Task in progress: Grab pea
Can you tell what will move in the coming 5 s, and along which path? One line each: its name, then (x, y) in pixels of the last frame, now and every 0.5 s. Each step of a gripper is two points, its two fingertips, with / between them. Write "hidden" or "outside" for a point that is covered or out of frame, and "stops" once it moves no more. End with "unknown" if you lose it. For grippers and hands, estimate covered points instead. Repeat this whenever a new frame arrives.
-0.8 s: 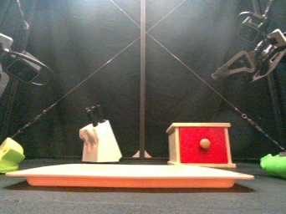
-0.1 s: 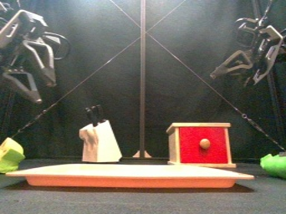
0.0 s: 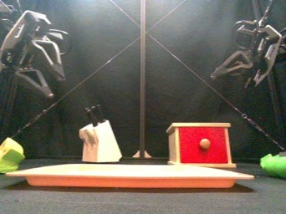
left gripper: (63, 80)/(51, 96) (88, 70)/(83, 85) (91, 70)/(88, 82) (90, 69)/(88, 81) (90, 68)/(88, 81) (90, 68)/(88, 81) (88, 72)/(87, 84) (86, 77)/(85, 88) (85, 79)/(84, 90) stops
right gripper: (213, 79)/(211, 76) (217, 86)/(215, 84) (213, 74)/(211, 72) (223, 79)/(222, 78) (234, 85)/(232, 83) (243, 93)/(244, 92) (248, 113)/(261, 116) (254, 132)/(278, 139) (259, 147)/(284, 152) (266, 162)/(284, 162) (272, 174)/(284, 171)

